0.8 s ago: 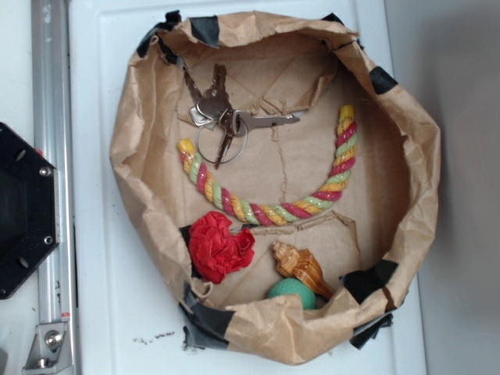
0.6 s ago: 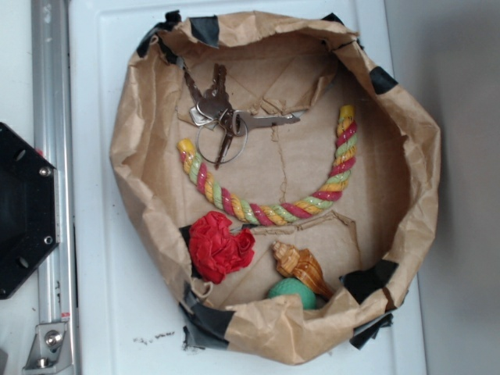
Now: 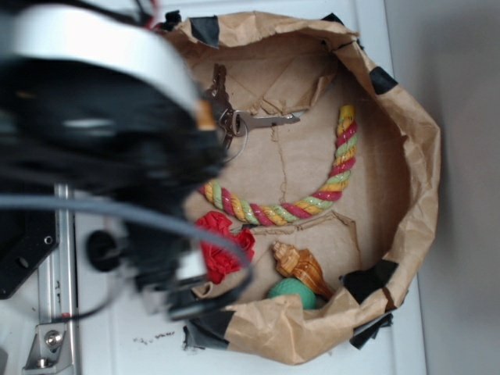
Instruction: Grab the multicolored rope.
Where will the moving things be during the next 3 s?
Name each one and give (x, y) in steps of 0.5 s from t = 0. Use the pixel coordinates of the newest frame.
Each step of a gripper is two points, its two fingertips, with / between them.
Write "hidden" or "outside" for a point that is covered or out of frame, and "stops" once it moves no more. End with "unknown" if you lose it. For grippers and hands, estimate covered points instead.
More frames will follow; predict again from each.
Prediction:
multicolored rope: (278, 187) (278, 187) (278, 187) (282, 193) (252, 187) (267, 190) (282, 193)
brown spiral seashell: (302, 268) (301, 273) (299, 277) (299, 277) (291, 284) stops
green dimpled ball: (291, 298) (290, 300) (281, 309) (278, 307) (274, 315) stops
robot's right gripper: (137, 136)/(161, 243) (269, 132)/(309, 205) (285, 164)/(319, 223) (298, 193)/(319, 228) (271, 191)/(285, 221) (259, 122)/(275, 165) (283, 161)/(299, 205)

